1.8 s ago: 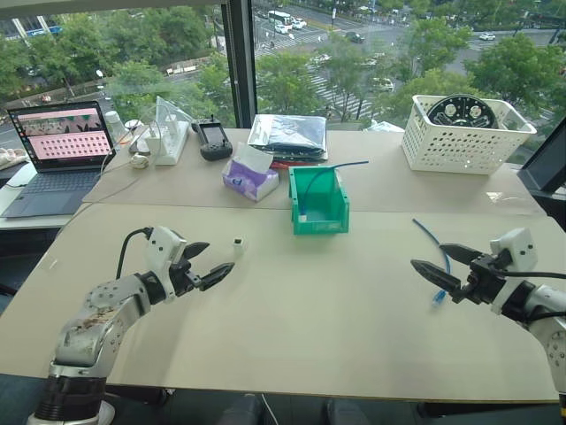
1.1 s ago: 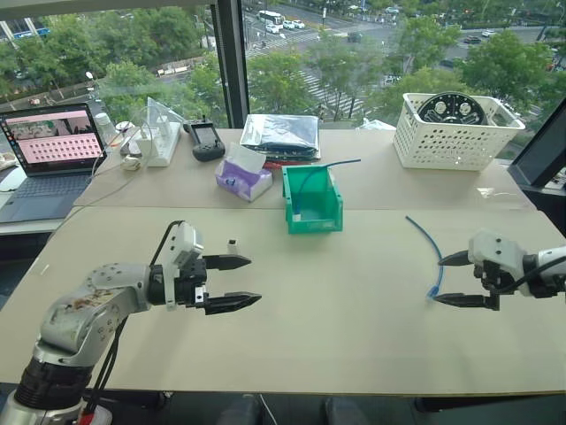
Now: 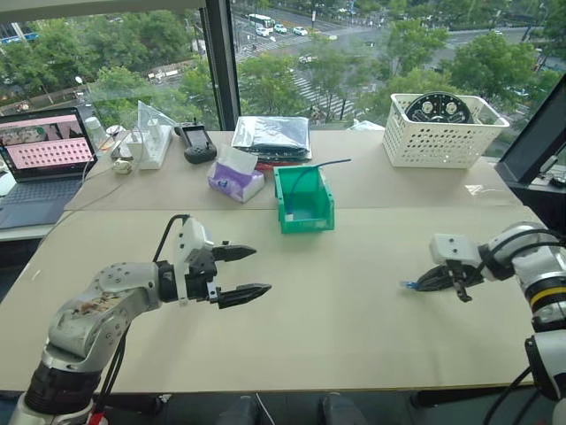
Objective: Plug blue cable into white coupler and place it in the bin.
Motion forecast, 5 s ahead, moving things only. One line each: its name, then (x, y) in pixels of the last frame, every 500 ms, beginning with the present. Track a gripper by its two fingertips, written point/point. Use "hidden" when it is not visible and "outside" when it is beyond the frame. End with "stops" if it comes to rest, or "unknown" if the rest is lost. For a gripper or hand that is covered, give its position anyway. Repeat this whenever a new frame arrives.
blue network cable: (440, 270) (341, 251) (339, 272) (340, 272) (342, 273) (350, 274) (355, 269) (360, 263) (364, 257) (359, 267) (372, 241)
left gripper: (257, 251)/(272, 286) (245, 262)/(261, 298) (257, 269)/(272, 308) (280, 279)/(290, 308) (302, 291)/(304, 305) (310, 294)/(311, 300) (316, 291)/(317, 296) (322, 287)/(323, 293) (326, 283)/(327, 290) (325, 283)/(327, 290) (297, 290)/(307, 306)
right gripper: (417, 283)/(416, 289) (312, 266)/(312, 271) (314, 275)/(315, 302) (336, 261)/(329, 291) (356, 252)/(341, 282) (343, 283)/(338, 291) (339, 284)/(337, 288) (337, 277)/(336, 281) (336, 272)/(335, 275) (328, 274)/(326, 277) (343, 250)/(342, 254)

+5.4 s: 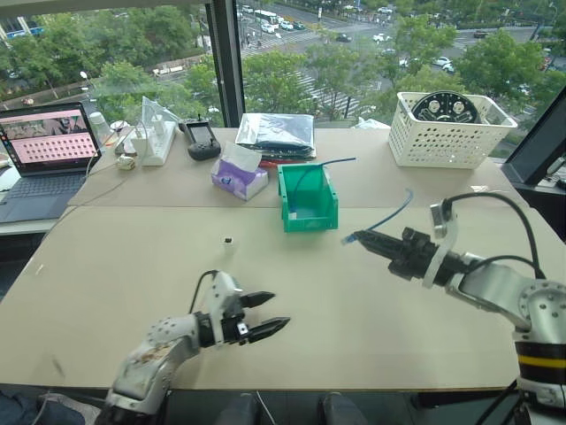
blue network cable: (383, 220) (384, 205) (383, 204) (377, 210) (358, 227) (342, 241) (344, 244) (346, 238) (341, 232) stops
white coupler: (230, 246) (233, 247) (238, 247) (274, 254) (297, 267) (304, 276) (306, 277) (310, 277) stops
left gripper: (275, 295)/(290, 319) (246, 273)/(262, 292) (246, 254)/(256, 263) (278, 250)/(285, 256) (302, 264)/(307, 272) (311, 275)/(313, 284) (311, 276)/(314, 285) (313, 276)/(316, 284) stops
right gripper: (356, 232)/(354, 236) (358, 214)/(356, 218) (356, 212)/(355, 217) (347, 222)/(345, 226) (328, 240)/(327, 245) (314, 256)/(313, 260) (316, 262)/(315, 267) stops

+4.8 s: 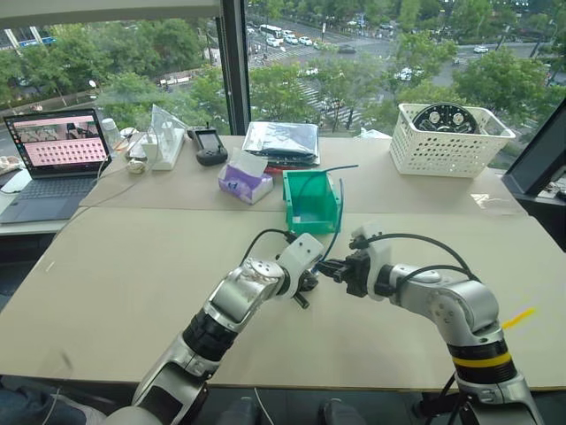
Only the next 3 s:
blue network cable: (337, 230) (338, 232) (341, 232) (344, 232) (377, 205) (333, 161) (335, 176)
white coupler: (312, 275) (315, 278) (315, 276) (316, 272) (332, 239) (317, 211) (317, 213)
left gripper: (315, 274)/(318, 282) (318, 277)/(322, 284) (318, 275)/(323, 282) (318, 272)/(323, 279) (261, 247)/(282, 264) (257, 236)/(283, 253) (227, 224)/(255, 240)
right gripper: (318, 263)/(317, 267) (321, 266)/(320, 270) (322, 263)/(321, 268) (324, 260)/(323, 265) (345, 228)/(343, 232) (325, 174)/(323, 179) (377, 197)/(354, 216)

